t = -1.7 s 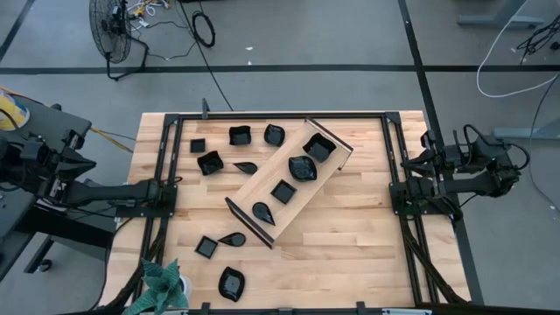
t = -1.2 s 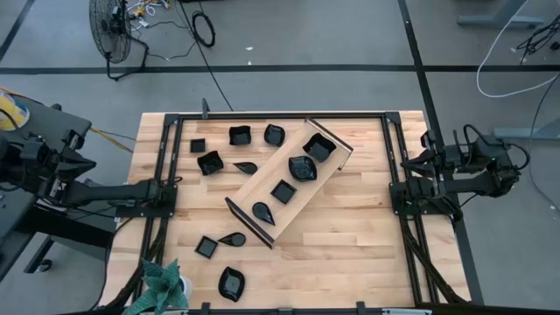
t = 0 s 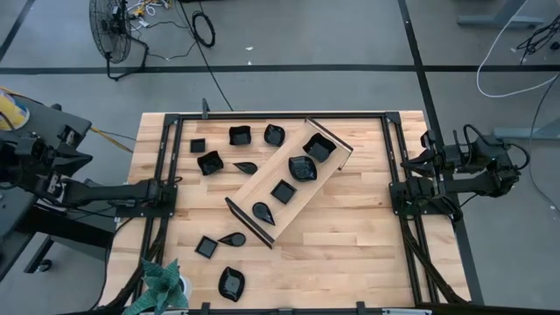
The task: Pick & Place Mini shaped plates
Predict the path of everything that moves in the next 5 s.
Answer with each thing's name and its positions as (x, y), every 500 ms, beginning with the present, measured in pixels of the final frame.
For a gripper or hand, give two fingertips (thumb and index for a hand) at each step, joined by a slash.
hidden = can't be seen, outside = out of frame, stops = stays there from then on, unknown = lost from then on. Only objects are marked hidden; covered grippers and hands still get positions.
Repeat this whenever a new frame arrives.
robot's left gripper: (93, 158)/(93, 158) (95, 145)/(95, 146) (108, 150)/(108, 150) (127, 147)/(127, 147) (150, 147)/(150, 147) (173, 127)/(173, 127) (190, 117)/(195, 122) (205, 118)/(215, 123) (219, 124)/(229, 129) (219, 124)/(231, 127) (223, 131)/(236, 131)

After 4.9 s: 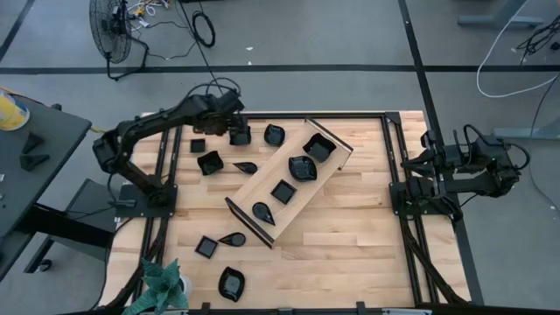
black wavy square dish: (240, 135) (240, 135) (240, 135) (240, 135) (240, 135) (240, 135) (240, 135) (240, 135) (240, 135) (242, 136) (247, 125)
robot's left gripper: (222, 130)/(235, 130) (219, 131)/(233, 131) (226, 138)/(239, 137) (227, 131)/(239, 129) (226, 139)/(238, 136) (226, 142)/(236, 139) (228, 139)/(235, 138) (230, 138)/(233, 137) (233, 138)/(233, 138) (235, 139)/(235, 139) (235, 129)/(235, 129)

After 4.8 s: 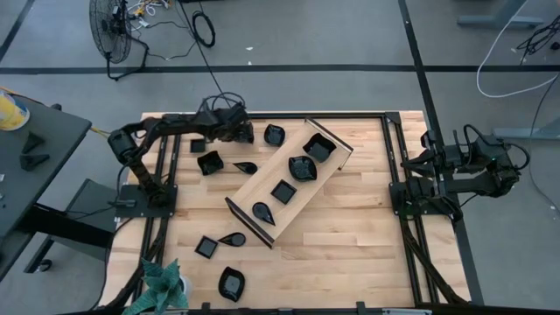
black wavy square dish: (242, 132) (255, 115) (280, 92) (298, 97) (311, 121) (316, 134) (320, 142) (320, 145) stops
robot's left gripper: (235, 133)/(235, 133) (244, 117)/(244, 117) (269, 89)/(270, 89) (289, 93)/(289, 93) (304, 119)/(304, 120) (311, 136)/(312, 136) (312, 140)/(312, 140) (312, 139)/(312, 139) (311, 138)/(313, 140) (309, 132)/(312, 134) (300, 118)/(306, 120)

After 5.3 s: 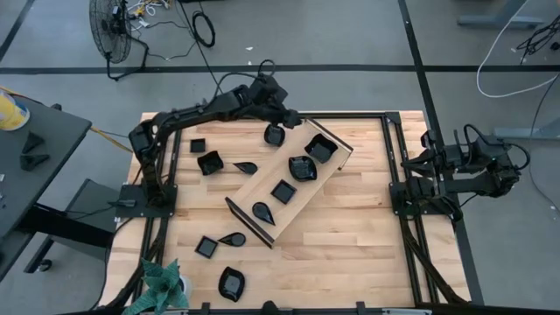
black leaf-shaped dish: (275, 135) (275, 135) (275, 135) (275, 135) (275, 135) (275, 135) (275, 135) (274, 135) (273, 133) (271, 122) (277, 118)
human hand: outside outside (233, 305)/(219, 312) (237, 303)/(221, 308) (244, 299)/(226, 300) (247, 298)/(229, 298) (247, 298)/(228, 298) (244, 297)/(226, 298) (239, 295)/(221, 298) (220, 297)/(205, 304) outside
robot's left gripper: (295, 118)/(302, 121) (273, 119)/(281, 122) (269, 123)/(278, 125) (265, 126)/(274, 129) (261, 127)/(270, 130) (264, 132)/(272, 134) (266, 133)/(269, 134) (268, 134)/(269, 134) (267, 129)/(267, 129) (265, 116)/(265, 116) (271, 113)/(271, 113)

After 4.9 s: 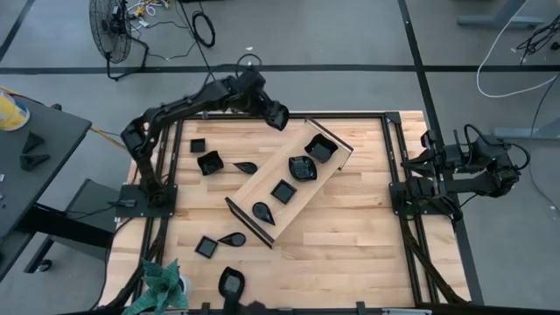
black leaf-shaped dish: (277, 116) (283, 126) (291, 138) (295, 152) (297, 158) (298, 162) (299, 164) (304, 164) stops
robot's left gripper: (270, 112)/(270, 112) (276, 123)/(276, 123) (282, 137)/(282, 137) (285, 153)/(285, 153) (292, 160)/(292, 160) (291, 165)/(291, 165) (290, 168)/(290, 168) (296, 165)/(296, 165) (295, 166)/(297, 165) stops

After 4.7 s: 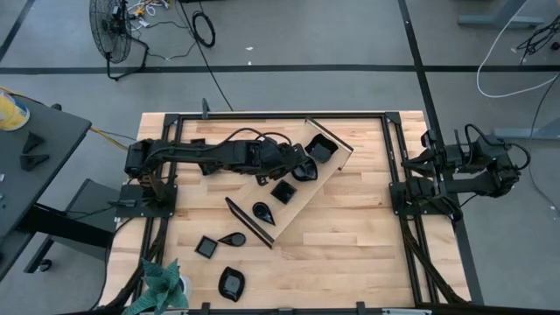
robot's left gripper: (292, 168)/(299, 164) (290, 166)/(299, 162) (277, 148)/(286, 146) (269, 128)/(277, 131) (253, 117)/(258, 123) (244, 122)/(248, 129) (238, 136)/(241, 143) (236, 156)/(238, 162) (239, 155)/(241, 162) stops

